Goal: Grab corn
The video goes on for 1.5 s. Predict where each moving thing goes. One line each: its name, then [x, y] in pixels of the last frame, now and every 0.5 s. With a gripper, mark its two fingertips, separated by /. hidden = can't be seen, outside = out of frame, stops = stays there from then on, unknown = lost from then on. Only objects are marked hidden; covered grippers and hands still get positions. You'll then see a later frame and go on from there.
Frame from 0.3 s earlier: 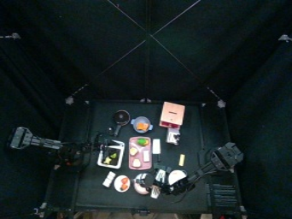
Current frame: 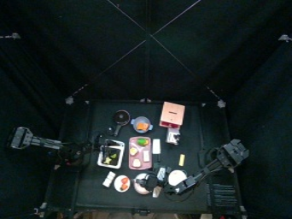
robot's left gripper: [119, 144]/[120, 153] [132, 142]/[133, 153] [143, 139]/[143, 150] [144, 138]/[144, 148]
robot's right gripper: [143, 182]/[146, 170] [152, 158]/[158, 149] [156, 157]/[161, 148] [155, 156]/[161, 148]

